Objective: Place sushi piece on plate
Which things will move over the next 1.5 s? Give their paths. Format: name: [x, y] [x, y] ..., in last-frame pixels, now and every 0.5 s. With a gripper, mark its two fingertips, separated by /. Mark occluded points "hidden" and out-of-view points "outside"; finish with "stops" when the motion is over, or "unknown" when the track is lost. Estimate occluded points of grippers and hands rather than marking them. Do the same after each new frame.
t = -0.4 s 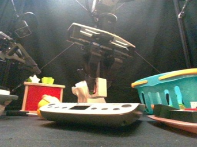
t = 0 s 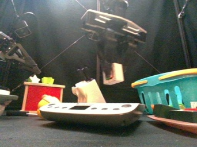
toy sushi piece: [113, 74] [174, 59] hidden hidden
robot's right gripper: [121, 60]/[135, 62] [184, 55]/outside outside outside

